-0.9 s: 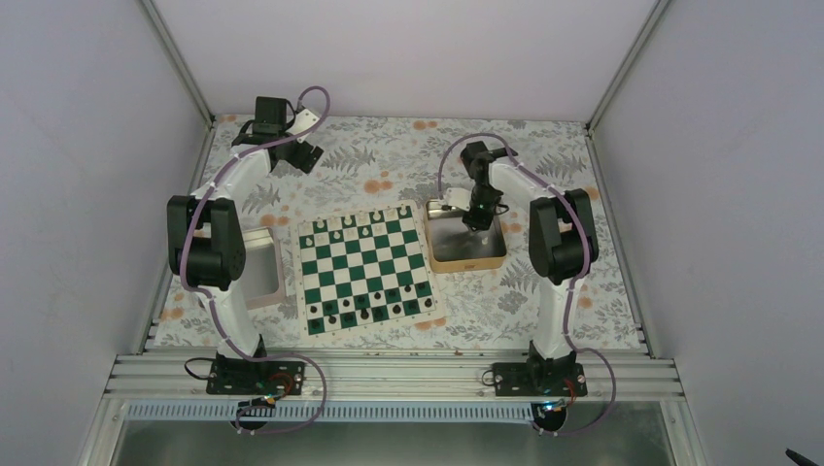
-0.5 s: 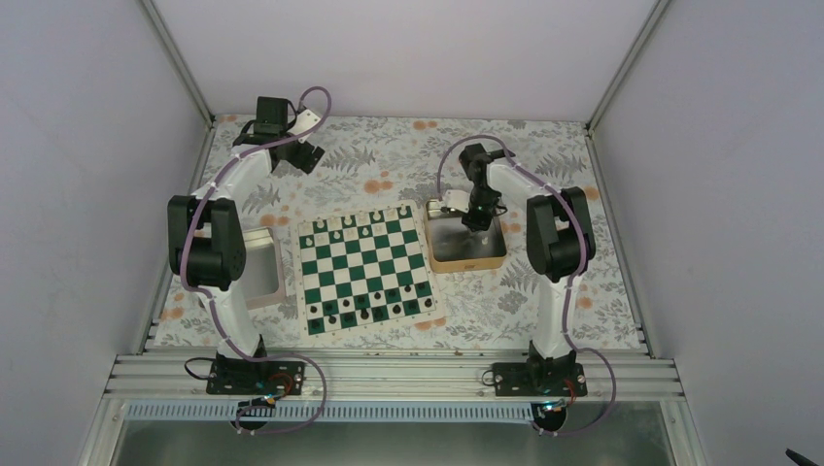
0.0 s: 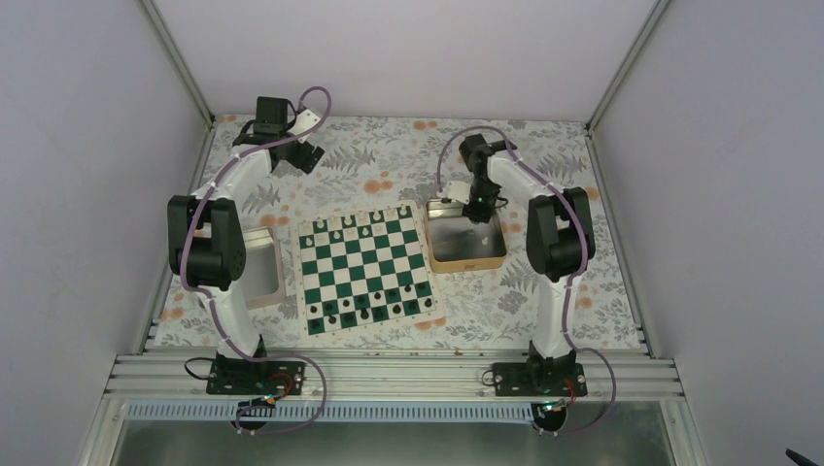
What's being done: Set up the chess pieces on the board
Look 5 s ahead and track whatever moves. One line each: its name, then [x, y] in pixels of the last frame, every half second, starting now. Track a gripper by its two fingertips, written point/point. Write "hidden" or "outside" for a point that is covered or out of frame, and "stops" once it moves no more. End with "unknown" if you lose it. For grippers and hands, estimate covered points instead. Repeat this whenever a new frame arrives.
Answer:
robot's right gripper: [475, 222]/[475, 221] [422, 195]/[422, 193] [402, 224]/[402, 223] [397, 224]/[397, 222] [395, 223]/[395, 222] [395, 226]/[395, 224] [394, 228]/[394, 222] [429, 219]/[430, 210] [483, 221]/[486, 215] [504, 220]/[507, 215] [499, 231]/[506, 219]

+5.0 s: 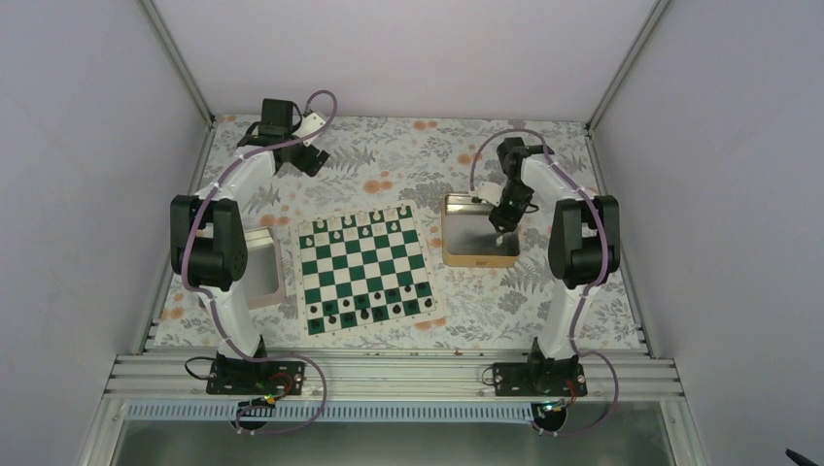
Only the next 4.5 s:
white chess pawn: [500, 239] hidden hidden hidden hidden hidden hidden hidden [407, 224] [407, 224]
robot's right gripper: [499, 232]/[506, 220] [498, 247]/[504, 236] [500, 241]/[502, 238] [481, 204]/[482, 202] [419, 211]/[420, 209] [407, 219]/[407, 217] [407, 221]/[407, 219] [407, 225]/[407, 219] [425, 227]/[428, 208] [448, 194]/[465, 156]

